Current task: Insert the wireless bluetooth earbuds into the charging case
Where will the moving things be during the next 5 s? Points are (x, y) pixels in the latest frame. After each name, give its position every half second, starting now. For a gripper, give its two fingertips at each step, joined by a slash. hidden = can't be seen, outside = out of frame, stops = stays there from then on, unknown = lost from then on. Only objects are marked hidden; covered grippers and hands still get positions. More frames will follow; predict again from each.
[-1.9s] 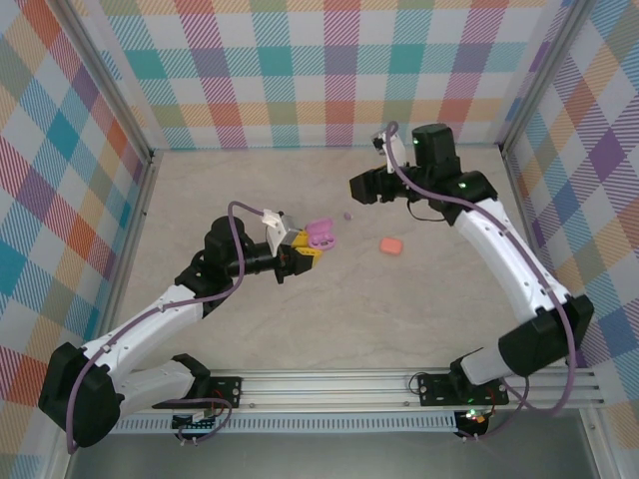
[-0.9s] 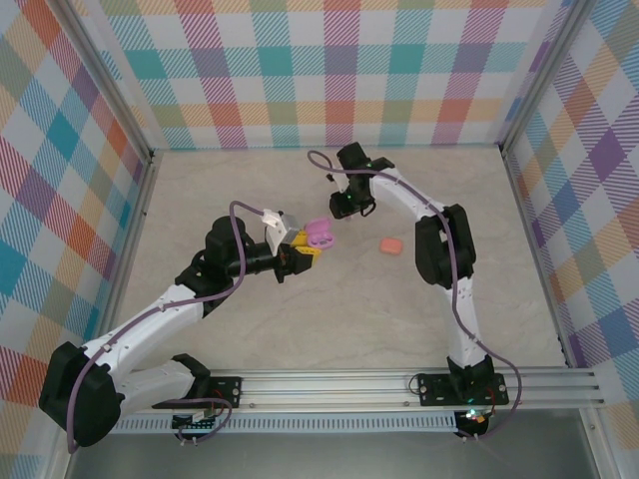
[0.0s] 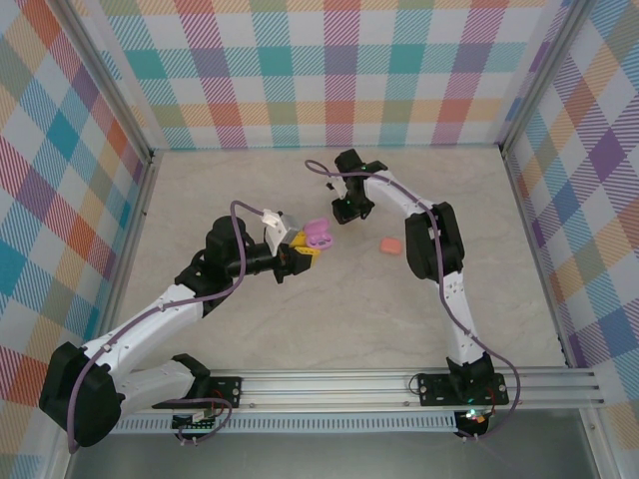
robot's right gripper: (342, 219)/(349, 215) (343, 220)/(348, 216) (344, 220)/(348, 218) (352, 213)/(357, 212) (361, 208)/(365, 207) (345, 230)/(349, 229) (330, 235)/(334, 233) (332, 243)/(336, 240) (331, 242)/(335, 239) (328, 241)/(334, 237) (329, 237)/(339, 230)

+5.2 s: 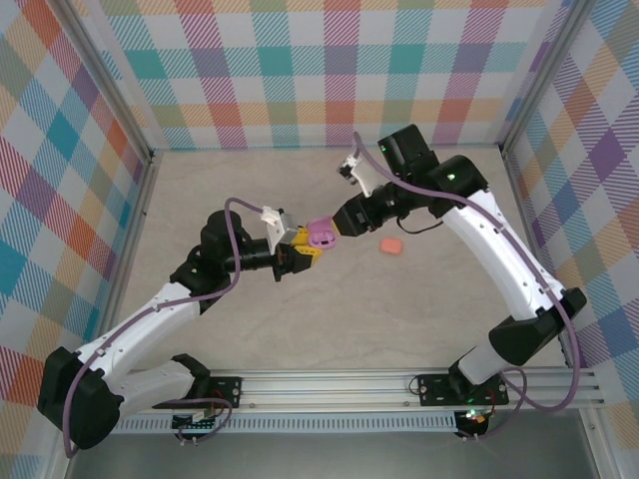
purple charging case: (321, 234) (312, 235) (303, 236) stops
first purple earbud: (327, 237) (319, 239) (310, 240) stops
robot's left gripper: (317, 239)/(320, 250) (308, 238)/(312, 249) (298, 242)/(303, 252) stops
robot's right gripper: (334, 225)/(344, 218) (346, 204)/(358, 203) (316, 211)/(331, 211) (289, 215)/(302, 215) (276, 215)/(289, 213) (276, 219)/(289, 217) (274, 220)/(284, 218) (279, 224)/(287, 222) (300, 229)/(307, 227) (324, 228)/(332, 226) (294, 215)/(304, 213)

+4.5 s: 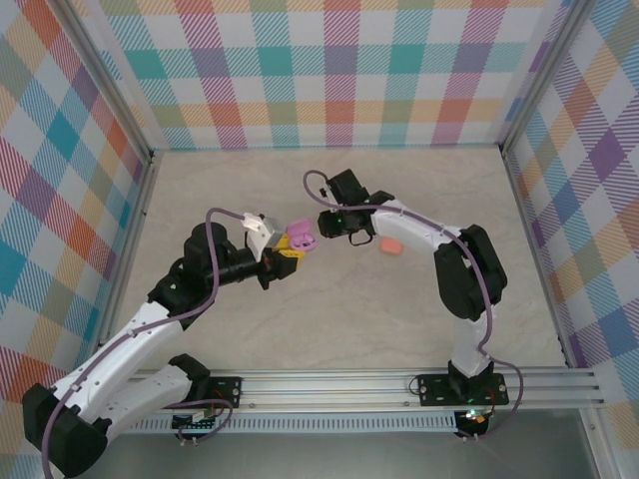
robot's right gripper: (324, 227)/(331, 225) (294, 216)/(303, 214) (283, 232)/(293, 229) (288, 232)/(293, 229) (313, 246)/(316, 244) (341, 269)/(344, 264) (342, 272)/(350, 261) (350, 243)/(365, 235) (331, 249)/(344, 231) (320, 250)/(332, 231) (316, 248)/(328, 228)

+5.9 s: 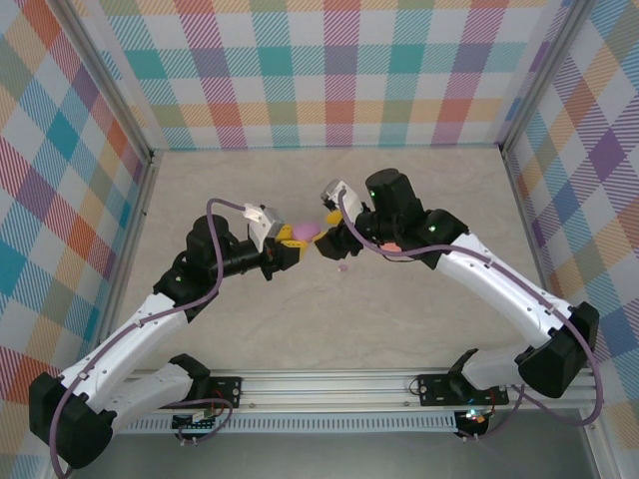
robot's right gripper: (316, 238)/(328, 220) (319, 221)/(333, 203) (319, 215)/(337, 201) (355, 215)/(373, 215) (342, 261)/(355, 266) (332, 271)/(346, 279) (330, 268)/(345, 275) (326, 261)/(341, 266) (329, 252)/(346, 254) (329, 254)/(343, 254) (331, 257)/(343, 257)

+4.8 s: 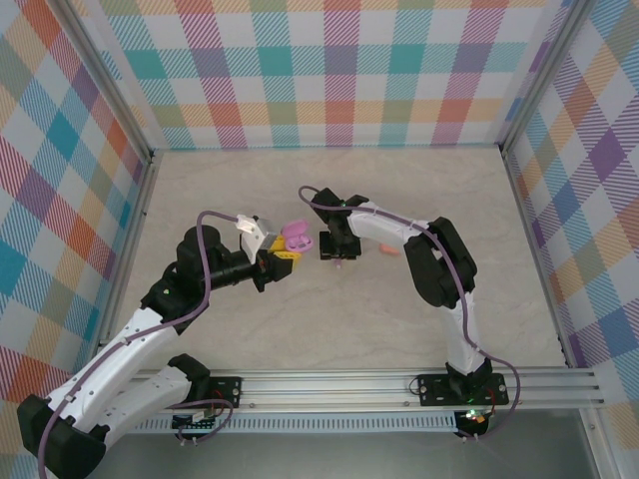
second purple earbud: (338, 262) (338, 262) (339, 262) hidden hidden hidden hidden hidden hidden hidden (303, 245)
robot's right gripper: (329, 256)/(343, 256) (332, 258)/(343, 258) (336, 262)/(342, 262) (342, 254)/(346, 254) (355, 223)/(360, 224) (319, 224)/(322, 223) (292, 236)/(295, 234) (292, 237)/(297, 232) (293, 236)/(301, 229) (300, 226)/(309, 219) (307, 203)/(317, 200)

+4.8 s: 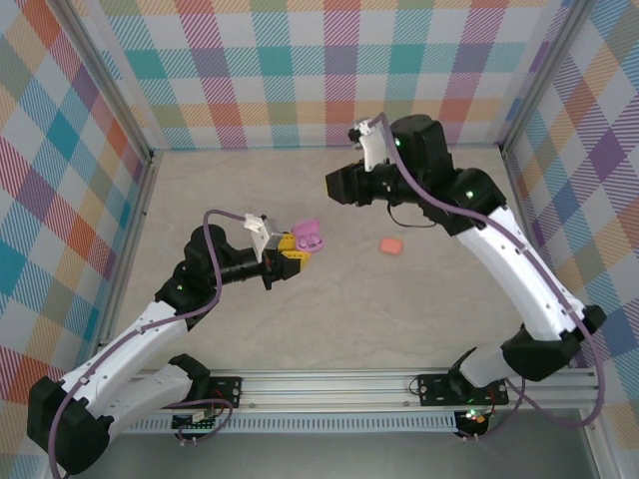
purple charging case: (308, 237) (310, 243) (312, 238) (312, 227) (313, 226) (314, 228) (314, 230) (313, 235) (314, 253) (318, 254) (319, 254)
first purple earbud: (316, 241) (316, 244) hidden (318, 224) hidden hidden hidden hidden hidden hidden hidden
second purple earbud: (303, 243) (305, 246) hidden (307, 231) hidden hidden hidden hidden hidden hidden hidden
robot's left gripper: (305, 244)/(309, 254) (305, 247)/(309, 256) (306, 241)/(311, 250) (309, 232)/(313, 241) (310, 233)/(315, 242) (311, 231)/(315, 241) (313, 230)/(318, 239) (283, 218)/(309, 243) (244, 233)/(279, 244) (232, 228)/(269, 235) (198, 238)/(234, 236)
robot's right gripper: (323, 182)/(334, 177) (310, 225)/(318, 221) (331, 226)/(343, 230) (322, 211)/(329, 223) (334, 212)/(341, 223) (321, 218)/(329, 230) (312, 221)/(315, 227) (310, 225)/(314, 229) (309, 251)/(315, 254) (314, 239)/(342, 244) (414, 223)/(451, 223)

